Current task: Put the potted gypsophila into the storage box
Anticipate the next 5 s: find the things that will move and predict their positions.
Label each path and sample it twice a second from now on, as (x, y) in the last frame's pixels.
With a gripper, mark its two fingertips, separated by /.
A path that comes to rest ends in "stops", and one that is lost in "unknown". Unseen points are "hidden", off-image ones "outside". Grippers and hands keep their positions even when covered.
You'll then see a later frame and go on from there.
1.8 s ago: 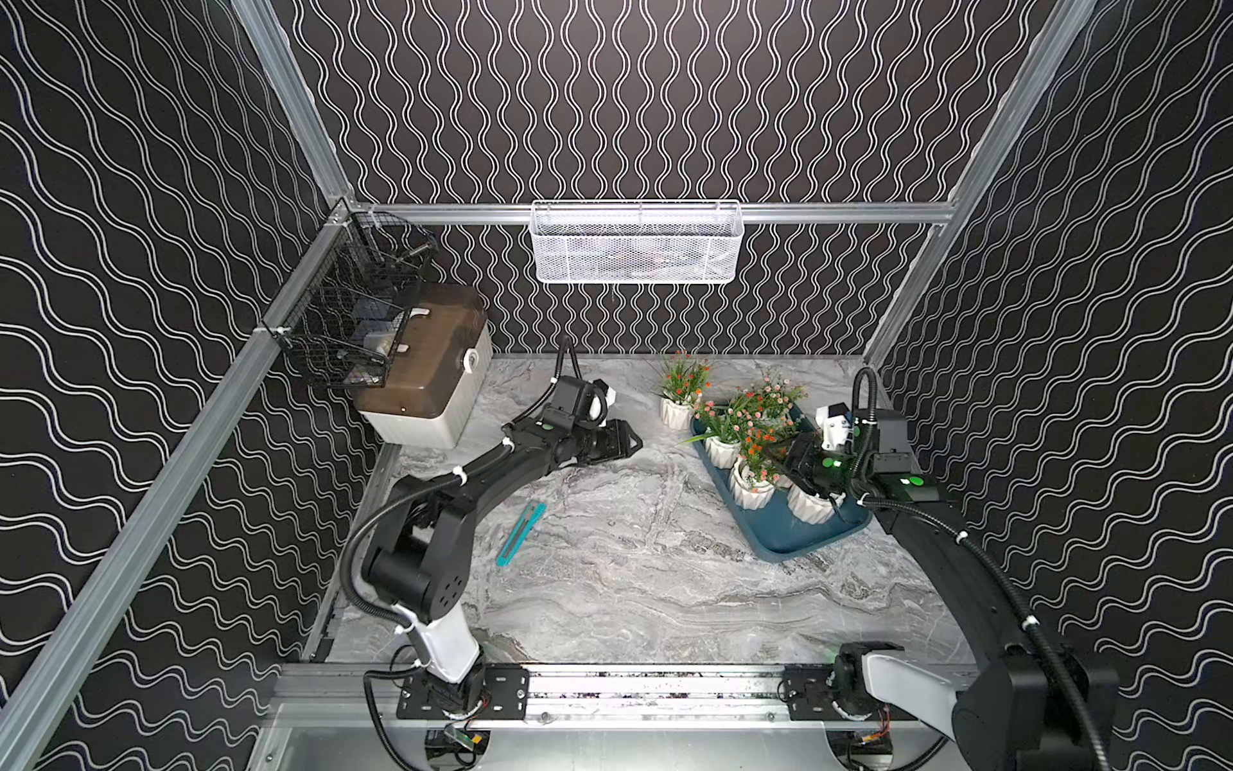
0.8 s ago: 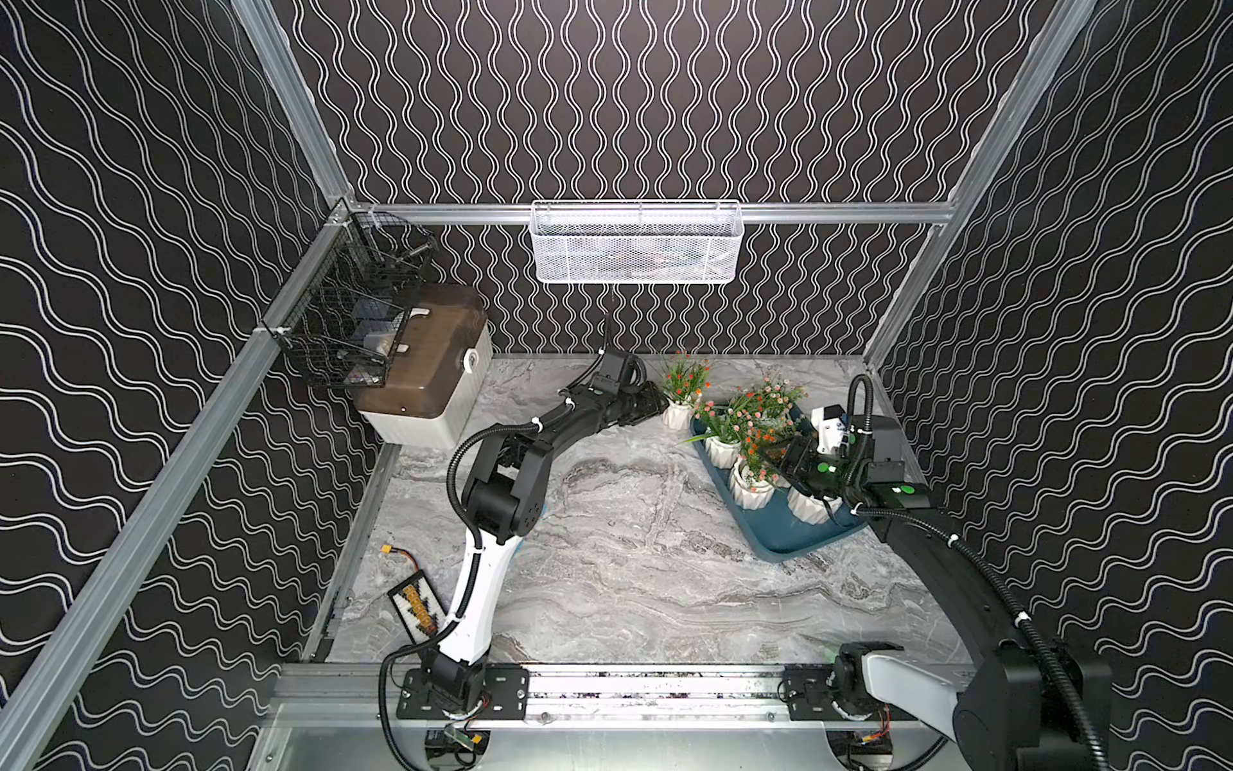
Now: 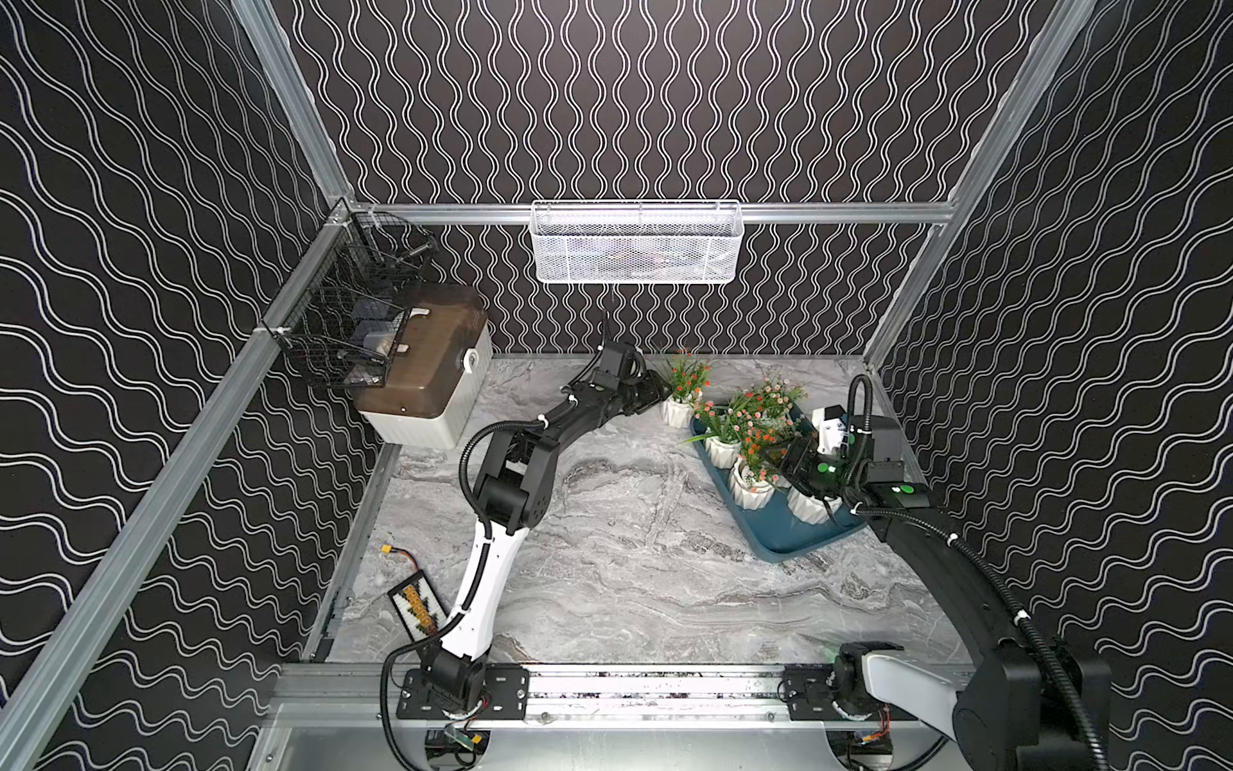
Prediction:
orange-flowered plant in white pot: (680, 393) (679, 393) (676, 394) (672, 395) (669, 395) (666, 388) (672, 406) (697, 442) (730, 483) (755, 503) (772, 514)
robot's left gripper: (660, 395)/(672, 388) (663, 396)/(674, 391) (657, 396)/(666, 394) (657, 398)/(661, 397) (650, 390)/(654, 390) (645, 387)/(649, 387) (647, 405)/(651, 405) (673, 433)/(677, 435) (709, 467)/(713, 469) (738, 484)/(742, 487) (757, 501)/(761, 504)
robot's right gripper: (760, 450)/(773, 462) (760, 450)/(773, 462) (760, 450)/(773, 463) (761, 451)/(774, 463) (764, 449)/(777, 461) (773, 447)/(786, 459) (798, 444)/(810, 459) (804, 451)/(815, 467) (814, 475)/(828, 491) (821, 480)/(835, 497) (828, 475)/(842, 493)

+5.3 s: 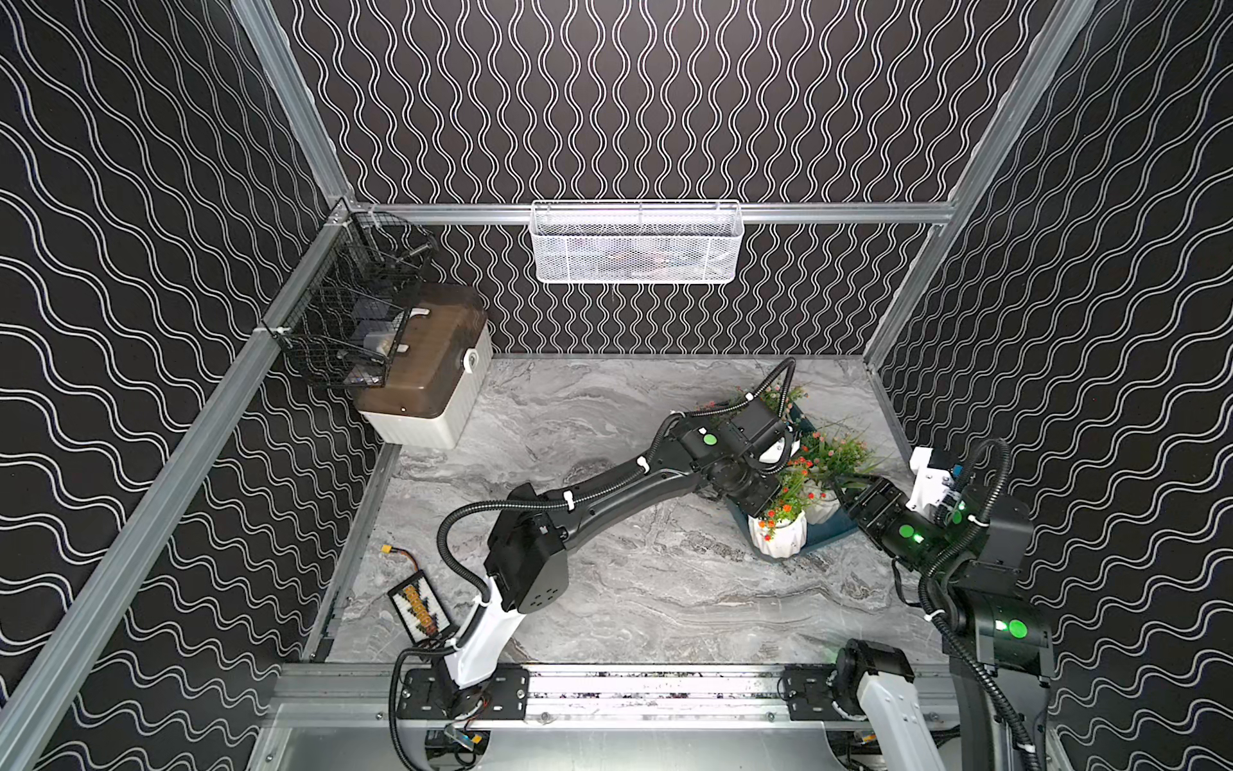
robot's left gripper: (763, 497)/(766, 500) (767, 489)/(771, 492) (762, 489)/(766, 492) (763, 492)/(767, 494) (760, 497)/(764, 500) (758, 501)/(762, 504) (760, 493)/(772, 501) (743, 472)/(761, 485) (637, 456)/(677, 481) (519, 456)/(571, 468) (493, 471)/(538, 476)
robot's right gripper: (831, 473)/(846, 492) (848, 482)/(868, 502) (849, 494)/(872, 515) (846, 495)/(869, 516) (845, 495)/(868, 516) (844, 495)/(868, 516) (844, 494)/(868, 514) (845, 486)/(869, 506) (839, 449)/(874, 481) (833, 440)/(876, 462) (824, 436)/(873, 449)

